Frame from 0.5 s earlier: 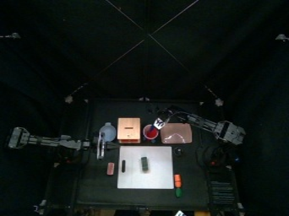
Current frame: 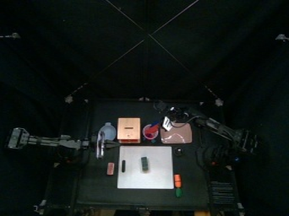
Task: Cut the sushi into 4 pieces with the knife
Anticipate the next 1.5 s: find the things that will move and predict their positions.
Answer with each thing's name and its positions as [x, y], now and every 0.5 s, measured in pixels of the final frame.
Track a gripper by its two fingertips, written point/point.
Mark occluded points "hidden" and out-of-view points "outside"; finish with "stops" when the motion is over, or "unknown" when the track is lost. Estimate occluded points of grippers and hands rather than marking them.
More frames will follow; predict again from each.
red plastic knife: [154, 129] [150, 136] [146, 144] [145, 144]
left gripper: [120, 146]/[120, 144] [121, 149]/[121, 140] [128, 151]/[128, 138] [133, 151]/[134, 139]
right gripper: [157, 125]/[158, 127] [159, 135]/[159, 137] [158, 143]/[158, 145] [157, 143]/[157, 146]

